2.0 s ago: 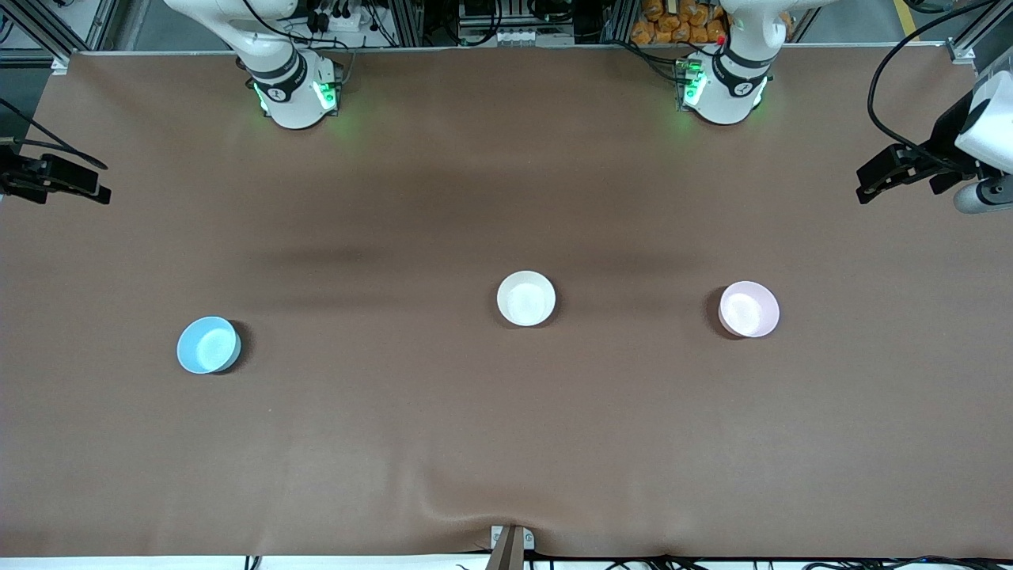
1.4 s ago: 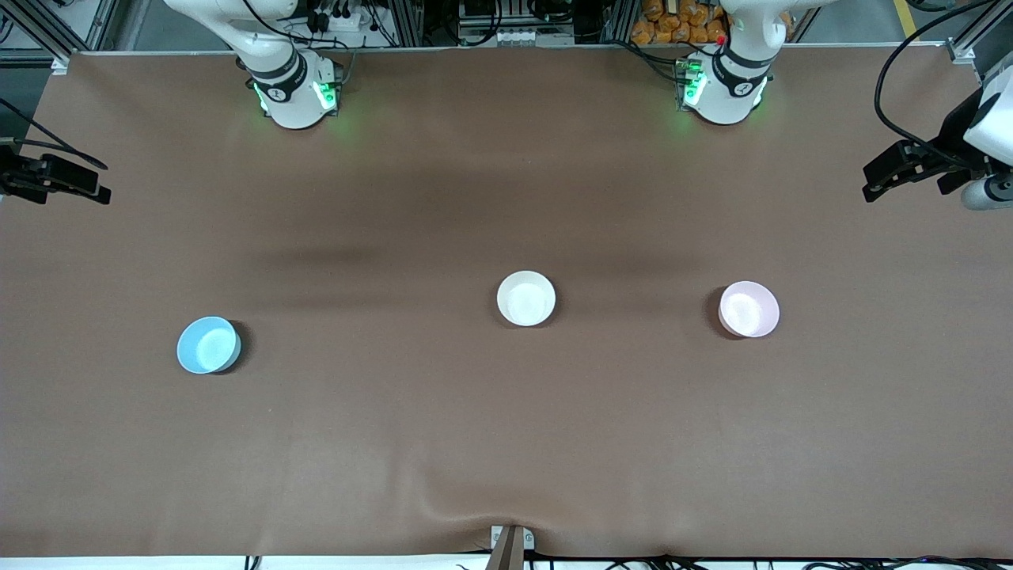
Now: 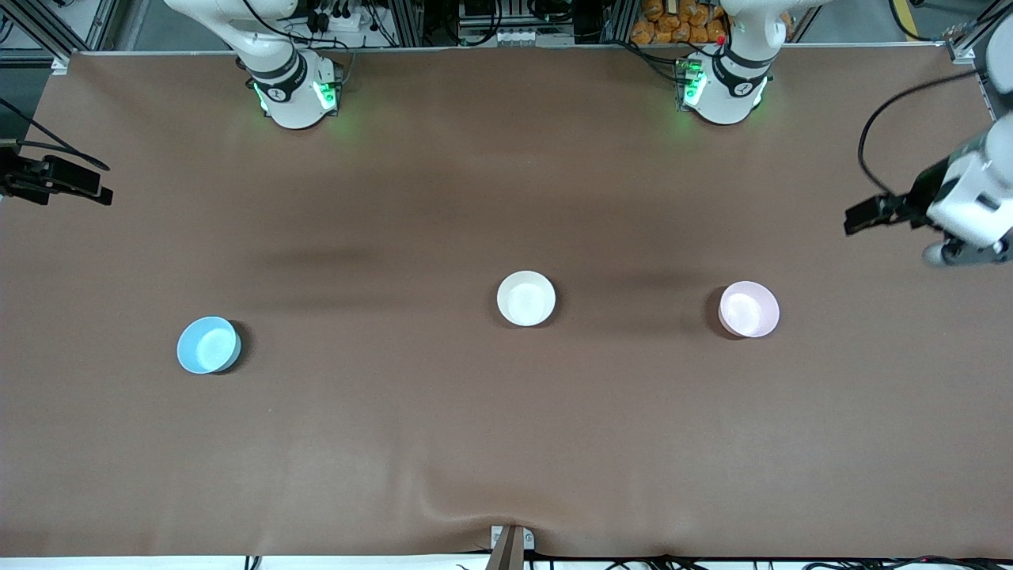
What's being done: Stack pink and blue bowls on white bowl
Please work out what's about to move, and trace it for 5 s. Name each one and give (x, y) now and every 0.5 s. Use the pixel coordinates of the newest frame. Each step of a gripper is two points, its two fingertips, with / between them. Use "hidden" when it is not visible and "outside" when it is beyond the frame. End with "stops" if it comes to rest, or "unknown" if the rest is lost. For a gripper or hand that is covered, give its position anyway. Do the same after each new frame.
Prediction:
pink bowl: (749, 309) (749, 309) (749, 309) (749, 309) (741, 307) (721, 302) (701, 297) (658, 293) (584, 291) (538, 292) (528, 295)
robot's left gripper: (849, 230)/(909, 223) (804, 285)/(851, 284) (784, 307)/(825, 309) (768, 312)/(790, 314) (770, 314)/(771, 314) (778, 315)/(779, 316) (762, 301)/(763, 301) (685, 293)/(687, 293) (596, 286)/(597, 286) (563, 289)/(564, 288) (553, 290)/(554, 290)
robot's right gripper: (50, 199)/(109, 199) (51, 199)/(109, 199) (51, 199)/(109, 199) (51, 199)/(109, 199) (51, 199)/(110, 199) (55, 200)/(112, 200) (58, 201)/(115, 201) (72, 209)/(127, 209) (95, 222)/(147, 223) (116, 238)/(166, 239) (108, 271)/(153, 277)

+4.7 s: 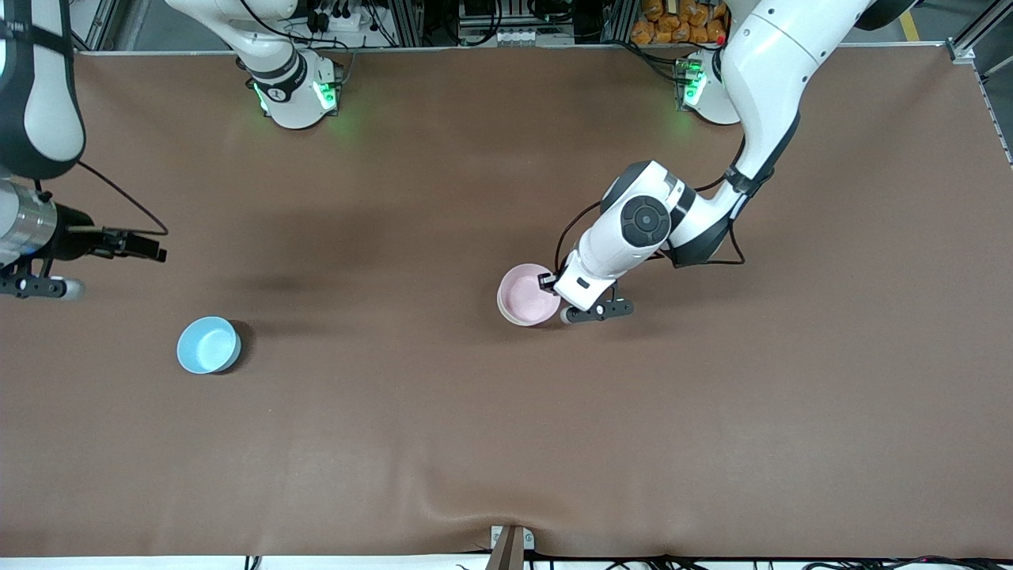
blue bowl: (209, 345) (209, 345) (209, 345) (209, 345) (209, 345) (209, 345) (208, 340) (194, 345) (187, 340) (206, 336) (255, 329)
robot's left gripper: (555, 291)/(556, 290) (556, 292)/(557, 292) (546, 301)/(559, 299) (625, 307)/(670, 291) (758, 258)/(811, 239) (862, 227)/(919, 207) (897, 213)/(957, 194) (895, 209)/(958, 193) (886, 209)/(950, 195) stops
robot's right gripper: (114, 253)/(162, 255) (104, 284)/(147, 292) (123, 300)/(164, 308) (153, 327)/(192, 334) (161, 329)/(199, 336) (168, 331)/(200, 337) (185, 334)/(189, 335) (171, 339)/(172, 339) (148, 335)/(150, 335) (184, 336)/(185, 336) (223, 329)/(224, 330)

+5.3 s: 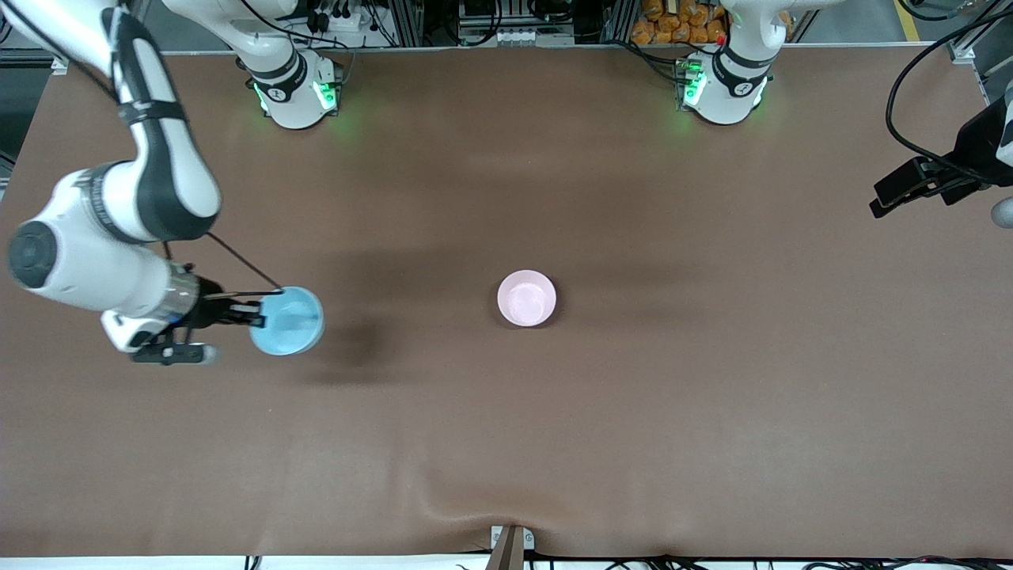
blue bowl: (286, 321) (388, 290) (442, 273) (486, 264) (522, 266) (525, 276) (524, 285) (525, 290) stops
robot's right gripper: (259, 322)/(261, 322) (360, 293)/(361, 293) (419, 270)/(420, 270) (457, 263)/(459, 263) (497, 263)/(498, 263) (498, 271)/(499, 272) (497, 282)/(498, 282) (499, 285)/(500, 286) (493, 288)/(505, 290) (475, 290)/(514, 296) (392, 295)/(436, 302)

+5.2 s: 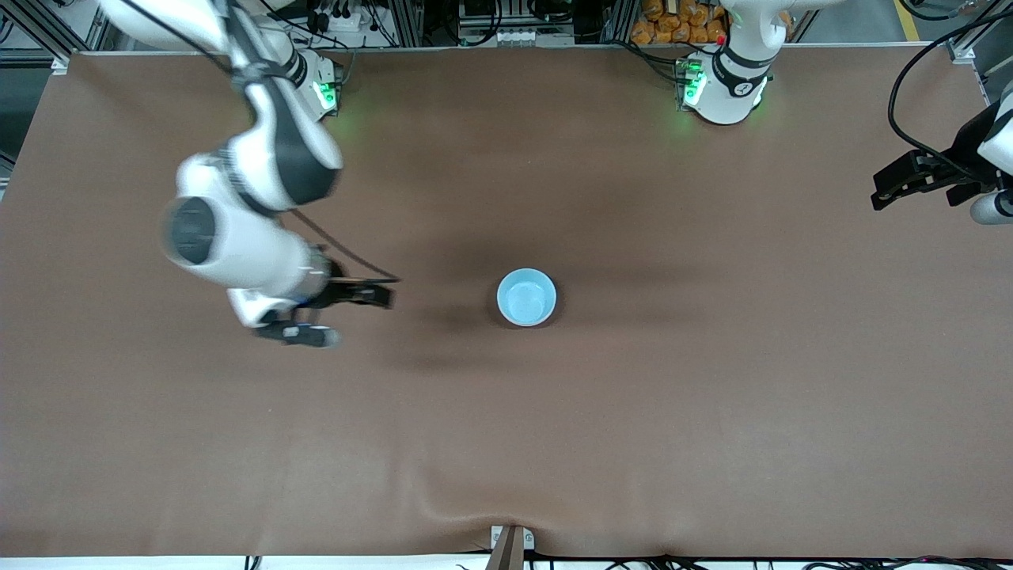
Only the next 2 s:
robot's right gripper: (344, 297)/(389, 303) (203, 282)/(251, 285) (116, 238)/(172, 237) (65, 193)/(130, 194) (54, 193)/(120, 192)

